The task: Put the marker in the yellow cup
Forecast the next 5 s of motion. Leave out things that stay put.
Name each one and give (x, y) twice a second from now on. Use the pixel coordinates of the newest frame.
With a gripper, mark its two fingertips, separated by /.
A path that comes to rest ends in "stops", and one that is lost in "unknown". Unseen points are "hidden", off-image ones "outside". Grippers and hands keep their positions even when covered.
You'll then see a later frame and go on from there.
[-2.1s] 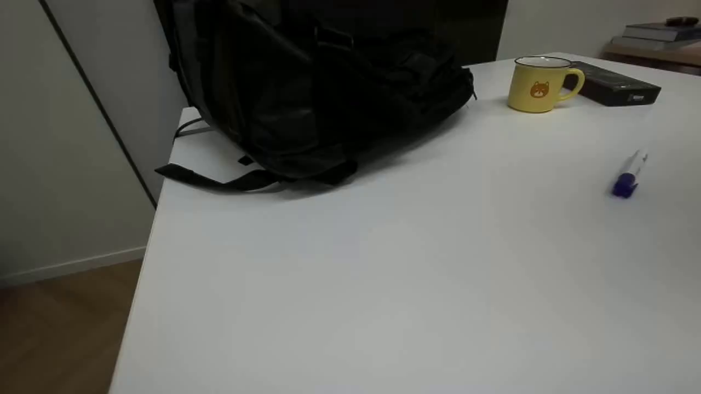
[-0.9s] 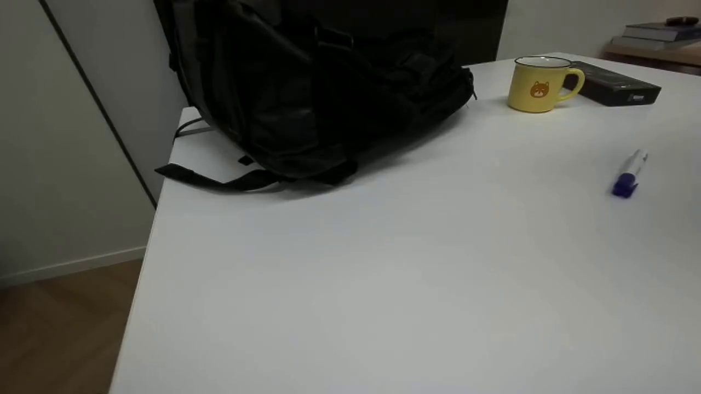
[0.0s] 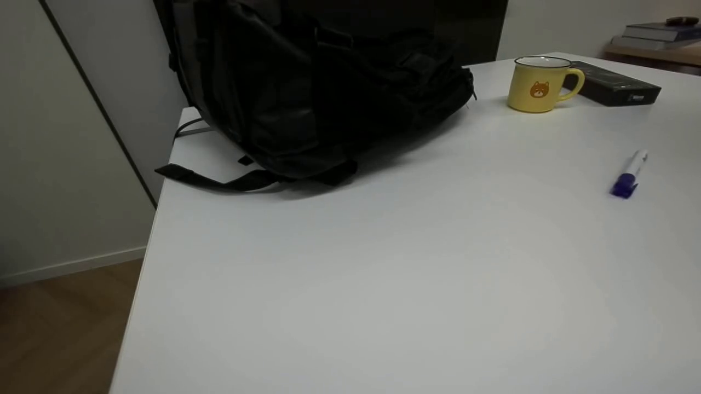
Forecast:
gripper: outside outside outside (659, 40)/(581, 40) (634, 69)/(559, 65) (642, 103)/(564, 94) (670, 122)/(586, 109) (697, 128)/(611, 113) outside/(615, 115) outside/(615, 115) (697, 136)/(611, 121)

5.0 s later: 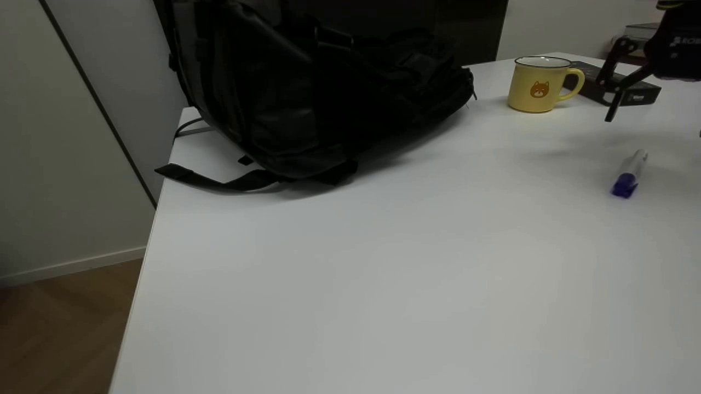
white marker with blue cap: (630, 173) (630, 173) (630, 173) (630, 173) (629, 169) (627, 160) (624, 153) (621, 145) (614, 147) (611, 150) (617, 152)
gripper: (697, 136)/(611, 121) (678, 151)/(598, 133) (673, 167)/(594, 149) (661, 174)/(590, 157) (631, 170)/(600, 162) (627, 159)/(622, 158) (622, 132)/(621, 132) (616, 120)/(615, 120) (630, 129)/(606, 125) (647, 135)/(586, 126) (654, 141)/(583, 130)

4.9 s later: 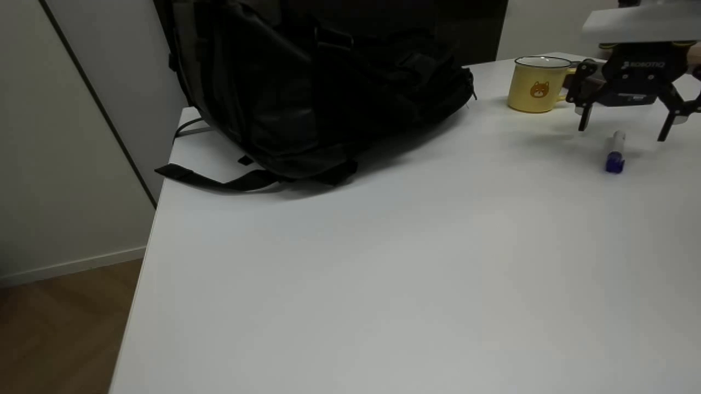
white marker with blue cap: (617, 152) (617, 152) (612, 151) (609, 140) (603, 112) (594, 75) (585, 36) (576, 18) (568, 24) (554, 32) (539, 53)
gripper: (655, 140)/(583, 129) (641, 149)/(591, 141) (618, 147)/(602, 145) (617, 141)/(602, 139) (607, 106)/(593, 104) (602, 67)/(588, 66) (597, 15)/(583, 15) outside (584, 6)/(573, 3) (564, 20)/(553, 17) (548, 27)/(535, 24)

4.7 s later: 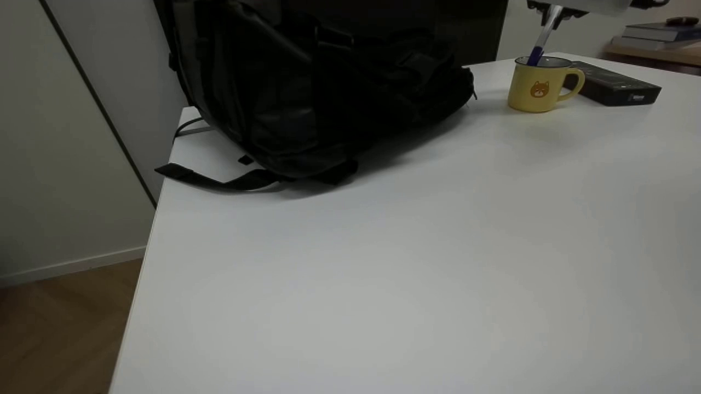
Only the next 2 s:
white marker with blue cap: (544, 35) (535, 69) stops
gripper: (553, 23)/(542, 20) (551, 29)/(527, 23) (565, 27)/(517, 19) (554, 19)/(503, 15) (564, 14)/(513, 9)

